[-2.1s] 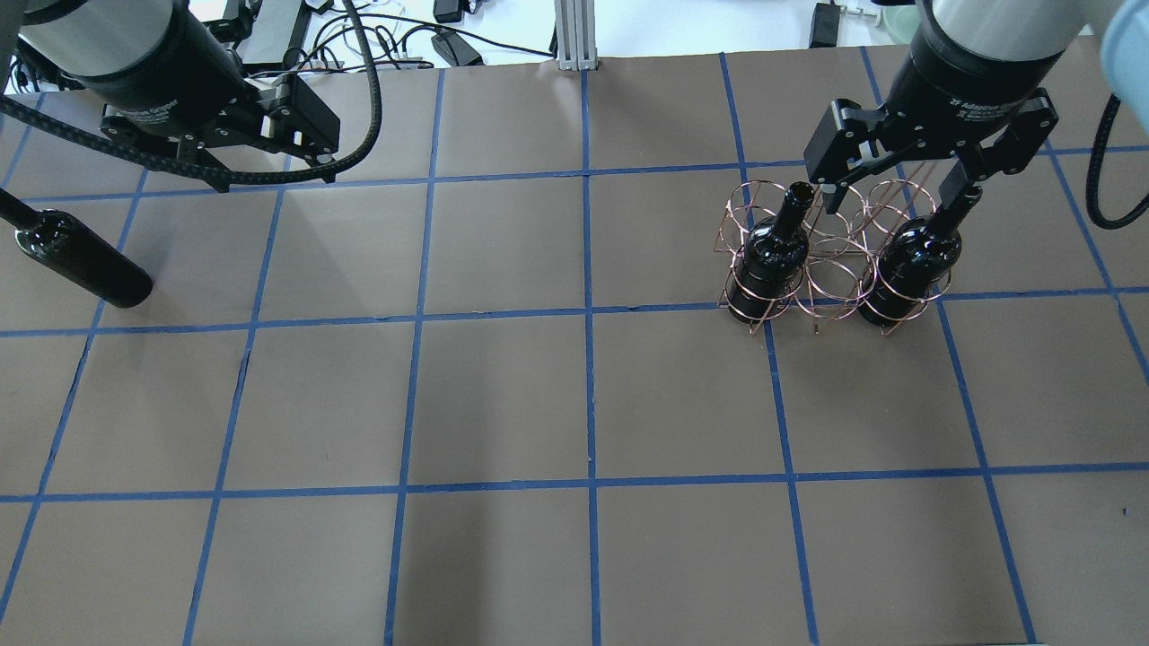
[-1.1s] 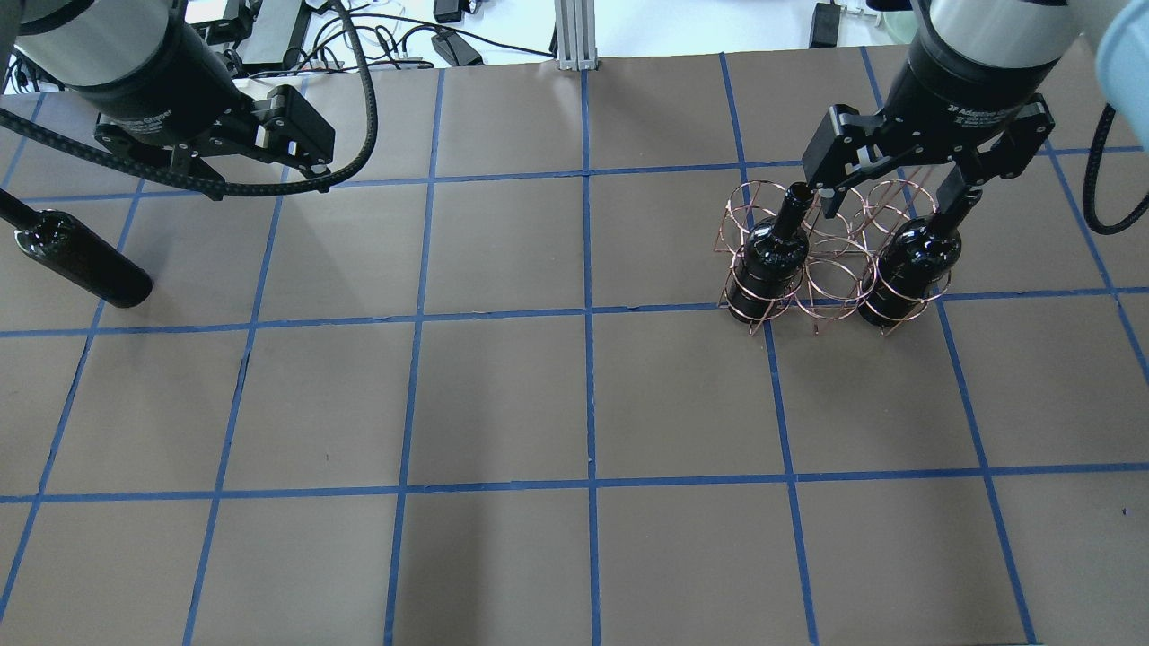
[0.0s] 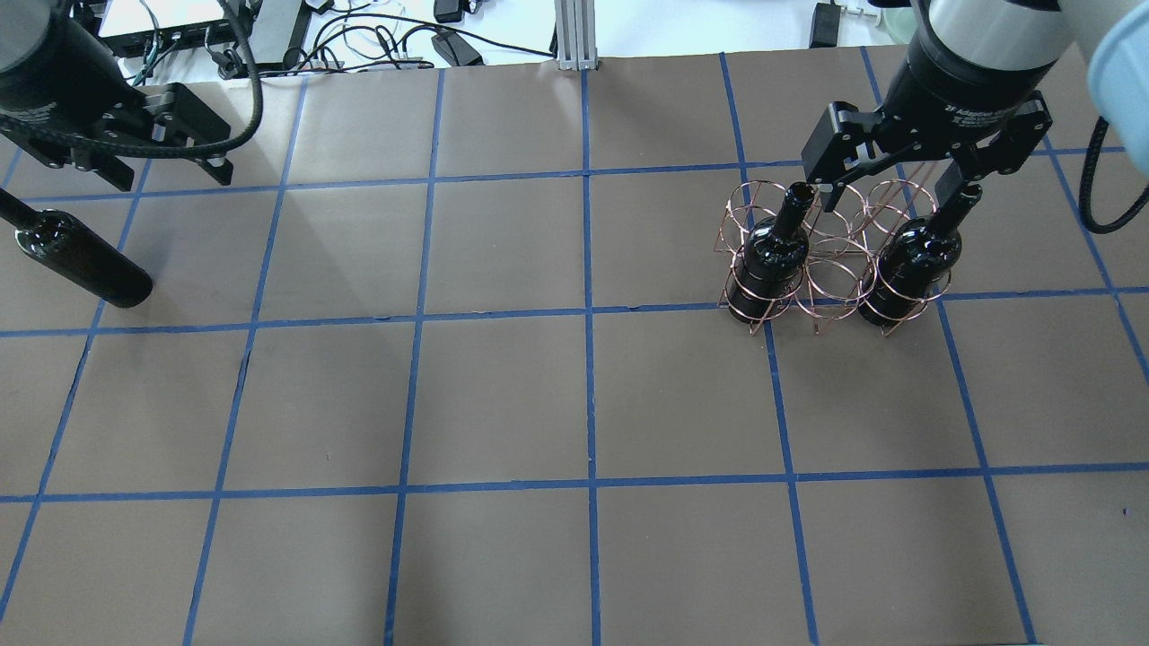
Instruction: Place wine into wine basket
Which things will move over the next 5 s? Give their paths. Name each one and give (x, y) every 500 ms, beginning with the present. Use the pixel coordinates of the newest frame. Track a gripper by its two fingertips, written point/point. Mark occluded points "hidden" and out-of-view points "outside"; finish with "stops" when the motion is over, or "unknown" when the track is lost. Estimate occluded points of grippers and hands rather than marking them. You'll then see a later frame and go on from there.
dark wine bottle: (81, 255) (81, 255) (81, 255) (81, 255) (81, 255) (81, 255) (81, 255) (83, 253) (104, 233) (173, 216) (274, 225)
robot's left gripper: (131, 182)/(223, 177) (20, 174)/(106, 176) outside/(52, 188) outside/(0, 178) outside/(11, 184) outside/(31, 194) outside/(40, 202) (12, 204)/(34, 206) (36, 179)/(59, 181) (102, 157)/(126, 156) (219, 167)/(244, 163)

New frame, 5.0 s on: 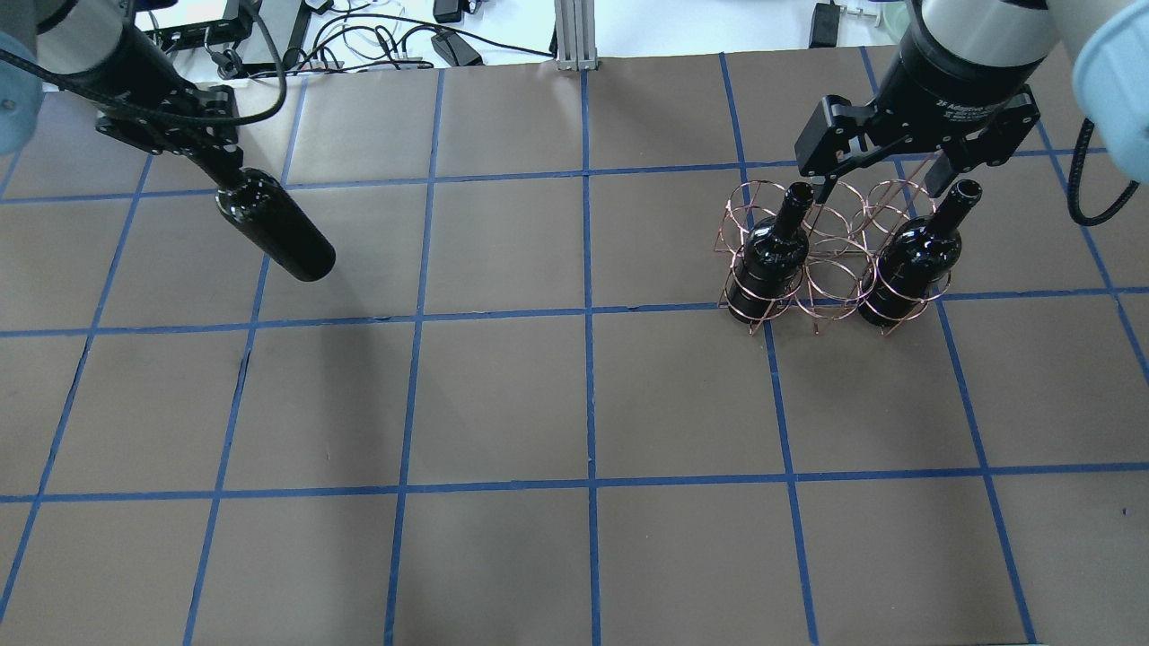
dark wine bottle: (271, 221) (319, 279) (367, 338) (390, 374) (399, 394) (405, 407) (406, 411) (407, 415) (406, 427) stops
robot's left gripper: (210, 163)/(236, 160) (321, 221)/(348, 218) (361, 283)/(389, 282) (351, 324)/(378, 324) (368, 337)/(395, 338) (370, 356)/(397, 357) (373, 352)/(400, 353) (374, 353)/(403, 354) (340, 325)/(417, 327) (292, 272)/(378, 271) (150, 203)/(244, 189)
robot's right gripper: (824, 197)/(931, 193) (824, 197)/(932, 193) (825, 198)/(932, 194) (824, 200)/(931, 196) (824, 203)/(931, 199) (825, 203)/(932, 199) (824, 203)/(931, 199) (824, 202)/(931, 196) (823, 201)/(929, 196) (809, 211)/(914, 205) (693, 232)/(795, 233)

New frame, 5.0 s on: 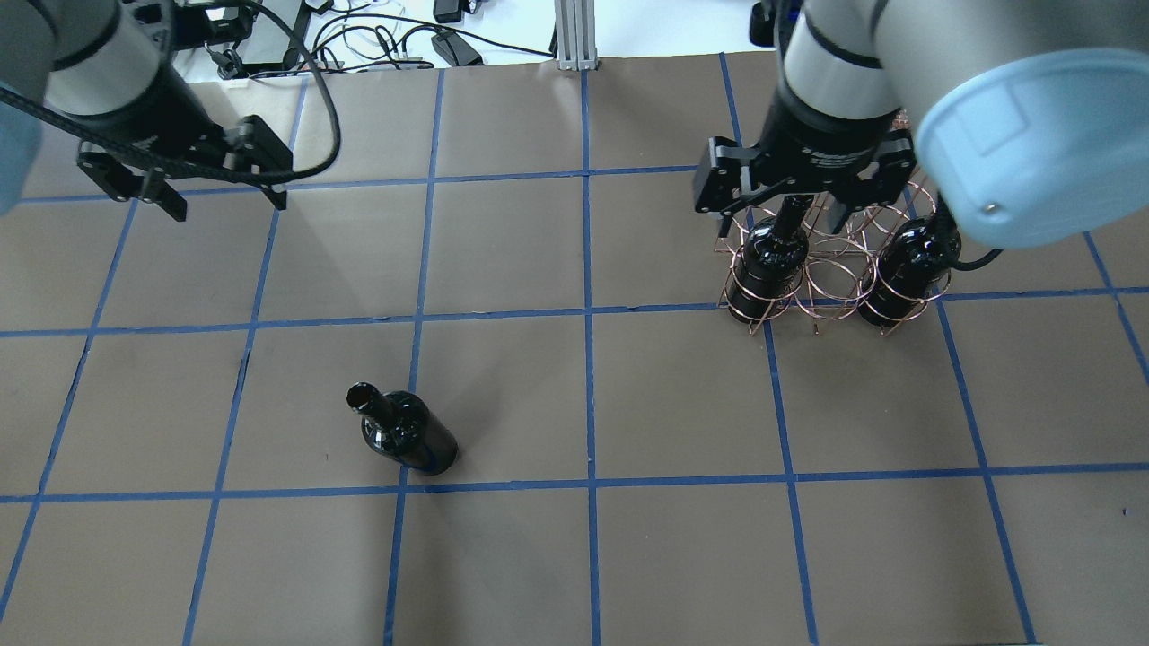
robot's left gripper: (159, 205)/(252, 192) (79, 202)/(175, 180) (67, 220)/(163, 197) (61, 235)/(159, 213) (45, 243)/(143, 219) (37, 248)/(134, 222) (42, 253)/(139, 227) stops
robot's right gripper: (702, 231)/(805, 231) (558, 280)/(660, 294) (401, 326)/(496, 351) (342, 351)/(431, 379) (342, 353)/(426, 381) (349, 359)/(429, 383) (349, 366)/(425, 388) (351, 371)/(421, 391) (350, 379)/(415, 398) (354, 389)/(404, 404) (357, 391)/(403, 403)

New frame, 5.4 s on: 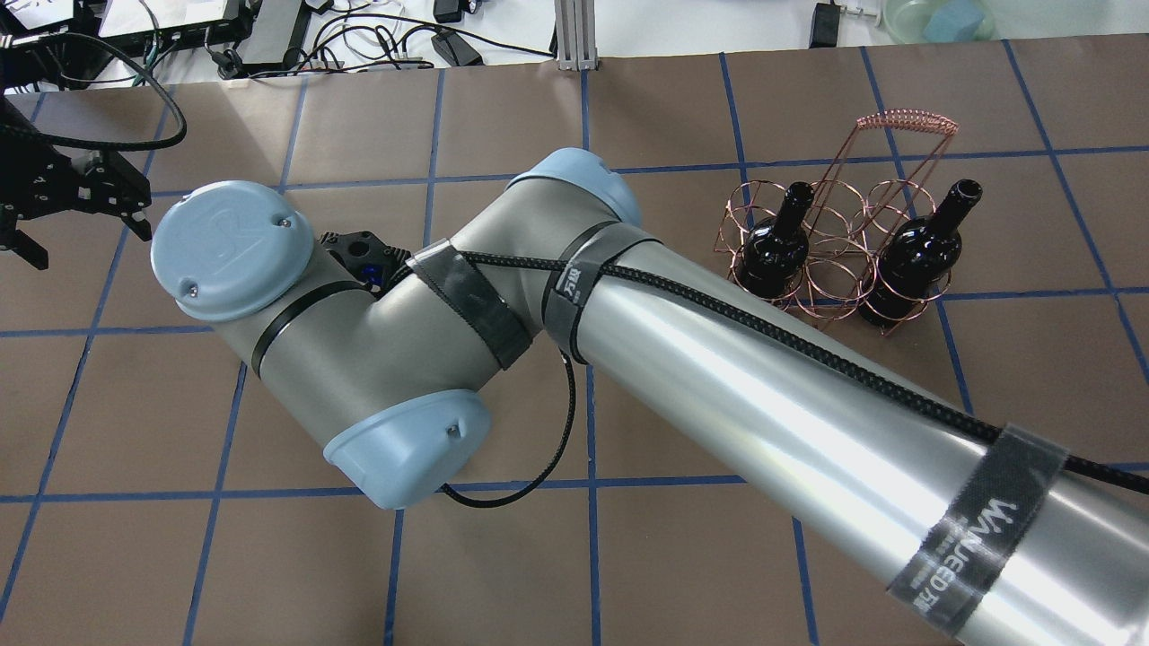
dark wine bottle: hidden hidden hidden (461, 370) (626, 329) (796, 287) (933, 246) (918, 218) (887, 199) (875, 201) (872, 209)
robot's left gripper: (49, 260)/(144, 235) (49, 261)/(145, 236) (49, 261)/(145, 236) (49, 261)/(144, 236) (50, 262)/(145, 235) (84, 240)/(178, 217) (210, 210)/(299, 194) (221, 206)/(311, 190) (204, 197)/(298, 182) (197, 187)/(292, 171) (198, 187)/(293, 172)
robot's right gripper: (361, 390)/(403, 401) (367, 392)/(397, 400) (366, 378)/(396, 386) (433, 326)/(468, 335) (655, 275)/(698, 281) (861, 214)/(907, 214) (970, 179)/(1014, 178) (943, 142)/(982, 141) (916, 132)/(952, 131) (903, 135)/(938, 134) (898, 143)/(933, 142)

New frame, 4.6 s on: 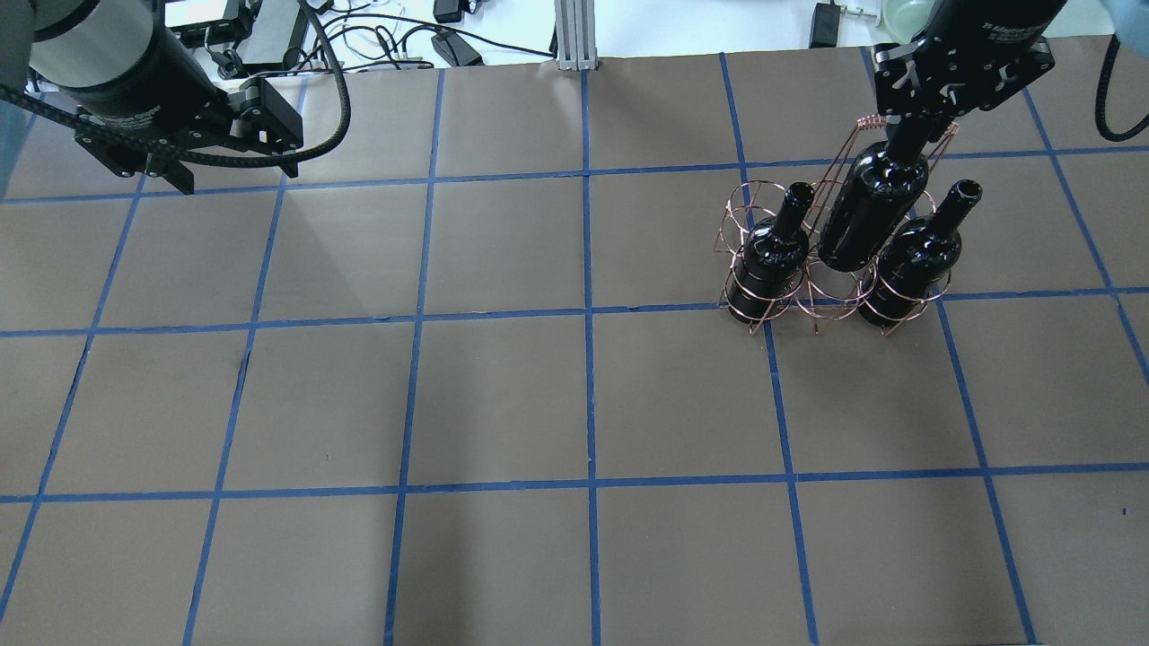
dark wine bottle: (874, 201) (871, 210) (869, 220) (865, 229) (856, 240) (850, 249) (846, 255) stops
robot's right gripper: (902, 135)/(937, 134) (898, 144)/(932, 143) (895, 150)/(930, 149) (889, 167)/(923, 166) (879, 178)/(911, 177) (869, 191)/(900, 191) (863, 199)/(894, 198) (860, 207)/(889, 207) (851, 175)/(927, 176) (818, 153)/(919, 149) (808, 151)/(913, 144)

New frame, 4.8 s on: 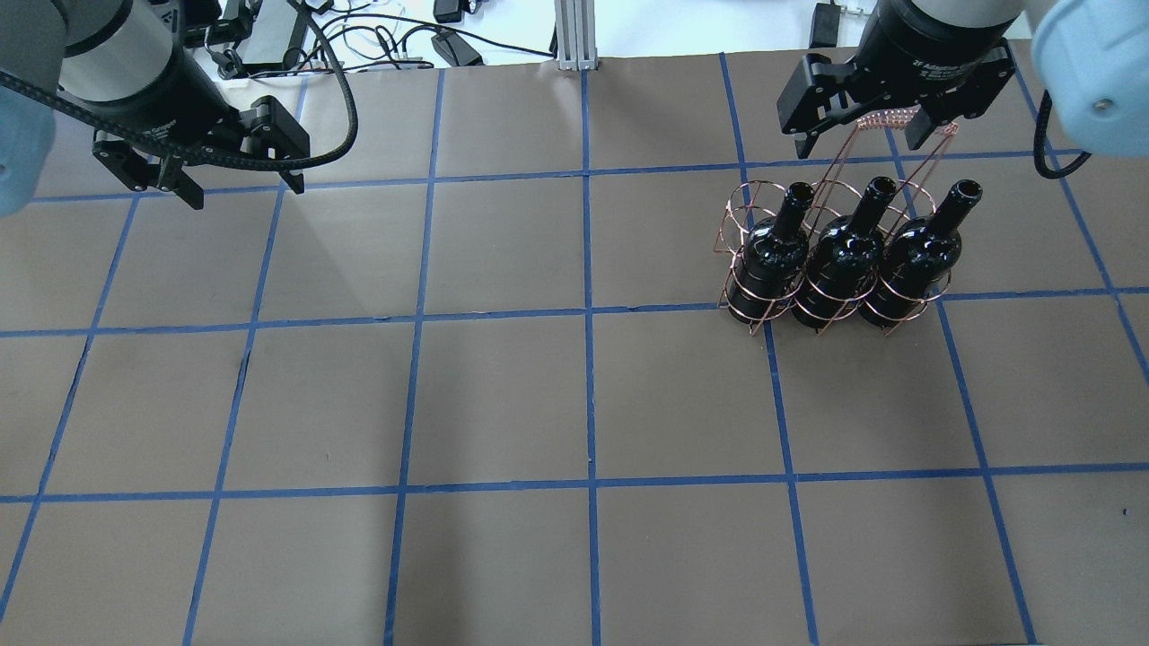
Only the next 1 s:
robot's right gripper: (807, 150)/(912, 143) (811, 162)/(917, 156) (813, 177)/(918, 172)

